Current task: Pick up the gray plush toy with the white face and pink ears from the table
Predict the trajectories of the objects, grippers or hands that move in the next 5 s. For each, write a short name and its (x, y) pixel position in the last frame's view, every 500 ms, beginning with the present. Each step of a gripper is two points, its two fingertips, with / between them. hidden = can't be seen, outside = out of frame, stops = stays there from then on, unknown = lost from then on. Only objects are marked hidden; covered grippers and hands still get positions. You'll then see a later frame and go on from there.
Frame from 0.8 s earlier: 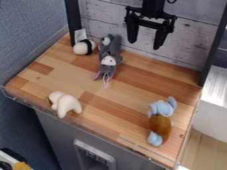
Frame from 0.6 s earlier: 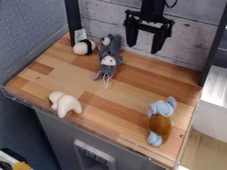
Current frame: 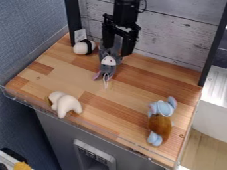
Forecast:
gray plush bunny with white face and pink ears: (109, 65) (109, 65) (109, 66) (111, 66) (110, 63) (111, 64) (118, 43) (123, 27) (126, 21) (128, 16) (129, 12)
black robot gripper: (107, 48)/(124, 56) (102, 49)/(120, 56) (99, 60)/(118, 66) (100, 68)/(117, 75) (102, 68)/(114, 75) (104, 71)/(116, 75) (108, 51)/(123, 55) (113, 35)/(129, 40) (116, 29)/(132, 34) (118, 25)/(134, 30) (119, 22)/(135, 26)

